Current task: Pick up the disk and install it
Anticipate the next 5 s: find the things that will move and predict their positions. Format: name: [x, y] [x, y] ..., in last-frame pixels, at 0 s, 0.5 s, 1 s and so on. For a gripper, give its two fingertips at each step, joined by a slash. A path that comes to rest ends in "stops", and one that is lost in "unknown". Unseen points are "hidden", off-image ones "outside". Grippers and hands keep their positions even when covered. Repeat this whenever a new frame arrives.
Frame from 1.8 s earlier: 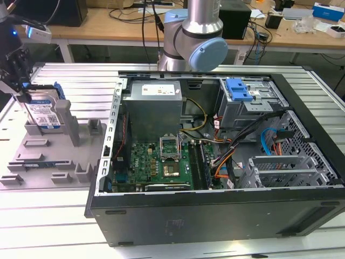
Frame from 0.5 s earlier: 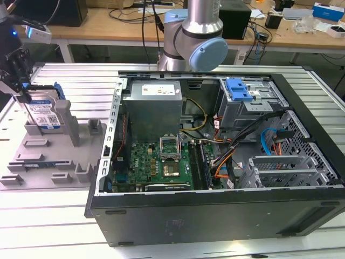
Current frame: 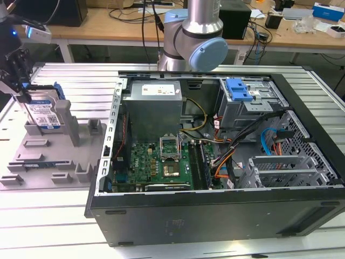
hard drive in blue caddy: [48, 110] [46, 108] [44, 105] [42, 101] [40, 97] [38, 94] [35, 87] [31, 78] [27, 70] [25, 63] [23, 57]
gripper: [29, 96]/[25, 102] [27, 92]/[23, 99] [25, 88]/[21, 95] [23, 85]/[19, 91] [22, 81]/[17, 88] [19, 77]/[14, 83] [17, 72]/[11, 78] [8, 55]/[2, 61] [5, 49]/outside [2, 44]/outside outside

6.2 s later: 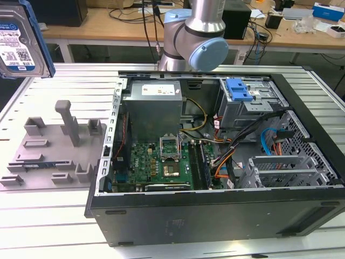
hard drive in blue caddy: [18, 42] [17, 41] [17, 40] [17, 39] [19, 39] [23, 41] [27, 42] [32, 44] [36, 46] [40, 48] [47, 50]
gripper: outside outside outside outside outside outside outside [2, 21]/outside [6, 23]/outside [13, 25]/[6, 31] [19, 27]/[13, 33]

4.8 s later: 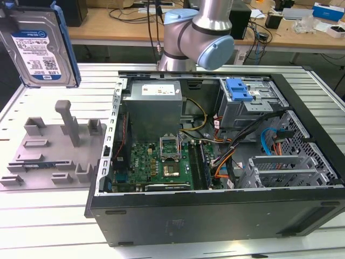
hard drive in blue caddy: [43, 49] [52, 52] [60, 55] [70, 58] [80, 62] [91, 65] [101, 68] [113, 72] [125, 75] [139, 79] [161, 84]
gripper: [17, 26]/[10, 32] [25, 28]/[18, 35] [37, 31]/[31, 38] [46, 33]/[40, 41] [56, 36]/[51, 44] [69, 40]/[64, 48] [81, 43]/[77, 52] [93, 47]/[90, 56] [106, 50]/[103, 60] [119, 54]/[117, 64] [137, 58]/[136, 68]

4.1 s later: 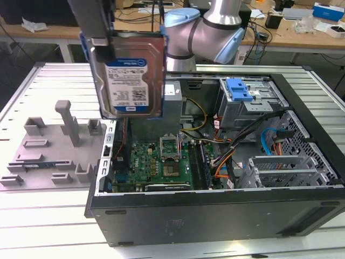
hard drive in blue caddy: [128, 76] [143, 80] [165, 85] [186, 89] [202, 92] [210, 94] [219, 95] [227, 97] [237, 99] [247, 100] [257, 101]
gripper: [110, 51]/[107, 61] [122, 55]/[120, 65] [143, 59]/[142, 69] [168, 64]/[170, 75] [190, 68]/[193, 80] [206, 71]/[210, 83] [207, 71]/[211, 83] [207, 71]/[211, 83] [208, 72]/[212, 83] [218, 74]/[223, 86] [235, 76]/[241, 88]

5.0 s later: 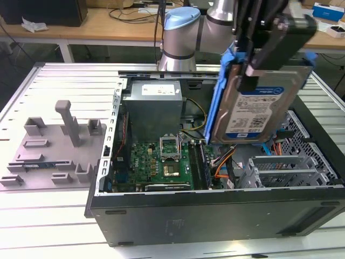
hard drive in blue caddy: [257, 101] [271, 103] [285, 104] [300, 105] [314, 107] [315, 107] [316, 108] [317, 108] [317, 109] stops
gripper: [235, 76]/[241, 88] [254, 78]/[261, 90] [271, 79]/[280, 92] [290, 81]/[300, 93] [303, 82]/[313, 94] [305, 82]/[316, 94] [306, 82]/[316, 95] [306, 83]/[317, 95] [306, 84]/[317, 97] [306, 86]/[317, 98] [306, 87]/[317, 100]

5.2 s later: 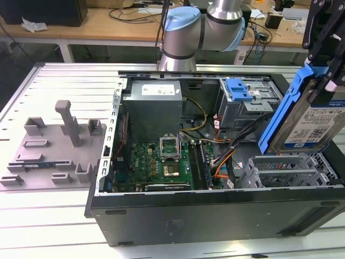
hard drive in blue caddy: [317, 112] [316, 114] [316, 115] [315, 117] [314, 118] [314, 119] [313, 120] [312, 122] [311, 123] stops
gripper: [306, 88]/[316, 101] [305, 90]/[316, 103] [305, 91]/[315, 104] [304, 93]/[314, 106] [303, 95]/[313, 108] [302, 96]/[312, 109] [301, 97]/[311, 110] [300, 99]/[310, 112] [300, 100]/[309, 113] [299, 102]/[309, 115] [298, 103]/[308, 116]

